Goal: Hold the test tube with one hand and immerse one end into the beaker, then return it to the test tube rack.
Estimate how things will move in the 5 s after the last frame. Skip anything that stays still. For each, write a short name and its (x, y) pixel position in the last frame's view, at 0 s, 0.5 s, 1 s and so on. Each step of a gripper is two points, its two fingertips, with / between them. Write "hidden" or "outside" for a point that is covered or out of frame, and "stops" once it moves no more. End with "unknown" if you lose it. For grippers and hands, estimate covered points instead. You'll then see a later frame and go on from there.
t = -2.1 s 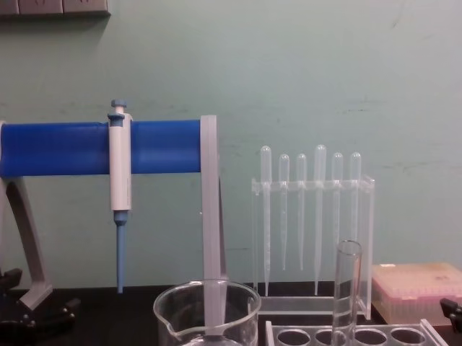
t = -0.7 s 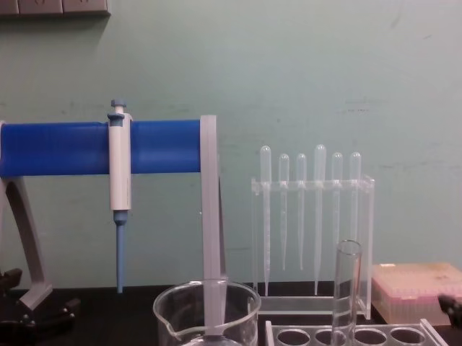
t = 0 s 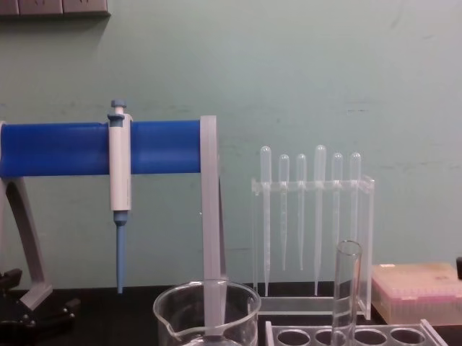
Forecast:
glass test tube: (344, 334) (344, 334) (344, 334) (344, 334) (344, 334) (344, 334) (345, 319) (349, 283) (354, 246) (355, 227) (356, 221)
robot's right gripper: outside (452, 336)/(458, 277) outside/(412, 279) (358, 341)/(366, 278) (328, 328)/(340, 270) (330, 322)/(340, 276) (336, 307)/(339, 288) (347, 276)/(351, 263) (348, 208)/(352, 199) (349, 163)/(352, 156) (349, 167)/(352, 161)

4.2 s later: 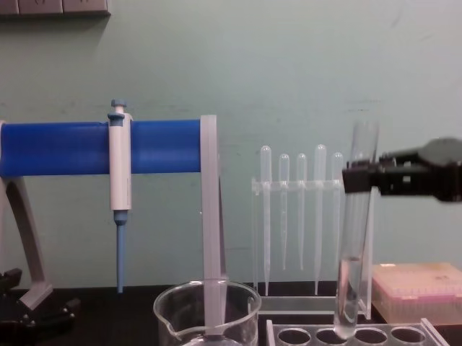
glass test tube: (355, 231) (355, 225) (356, 218) (356, 213) stops
robot's right gripper: (351, 179)/(354, 172) (349, 166)/(352, 160) stops

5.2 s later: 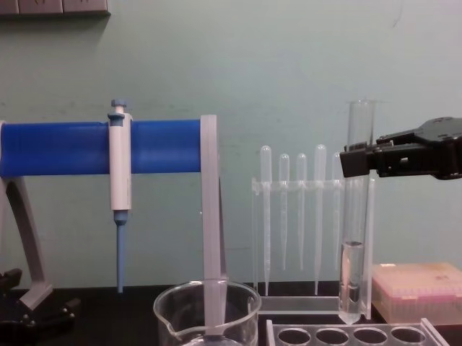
glass test tube: (356, 213) (316, 197) (276, 181) (242, 179) (227, 233) (215, 283) (216, 308) stops
robot's right gripper: (349, 167)/(352, 160) (349, 167)/(352, 160) (309, 145)/(313, 139) (221, 126)/(228, 121) (200, 182)/(208, 175) (203, 243)/(211, 234) (204, 272)/(212, 263) stops

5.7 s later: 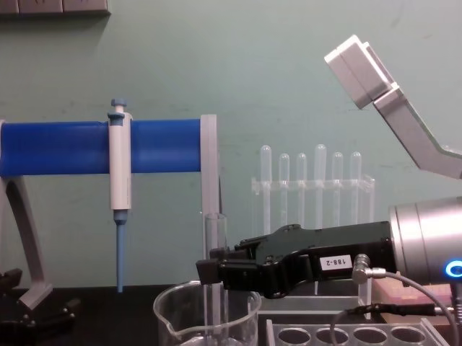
glass test tube: (217, 311) (217, 311) (217, 311) (217, 311) (217, 311) (217, 311) (217, 311) (232, 291) (272, 242) (312, 192) (347, 192)
robot's right gripper: (206, 272)/(214, 262) (206, 272)/(214, 262) (205, 272)/(214, 262) (206, 272)/(214, 262) (206, 272)/(214, 262) (206, 272)/(214, 262) (206, 272)/(214, 262) (206, 272)/(214, 262) (210, 195)/(218, 188) (274, 102)/(280, 98) (365, 158)/(368, 151)

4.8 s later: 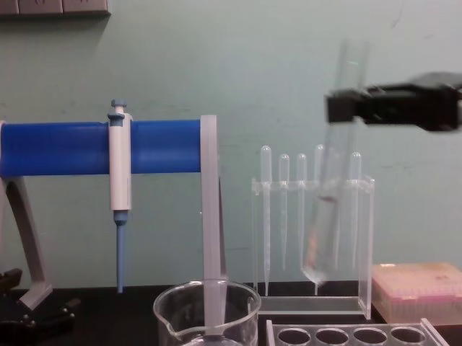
glass test tube: (336, 163) (365, 236) (362, 257) (357, 279) (351, 307) (352, 320) (358, 327) stops
robot's right gripper: (337, 116)/(341, 111) (370, 203)/(373, 195) (358, 214)/(363, 205) (352, 240)/(357, 231) (343, 274)/(348, 264) (341, 278)/(348, 265) (335, 271)/(352, 240) (356, 176)/(389, 158) (414, 169)/outside (421, 231)/outside (412, 253)/outside

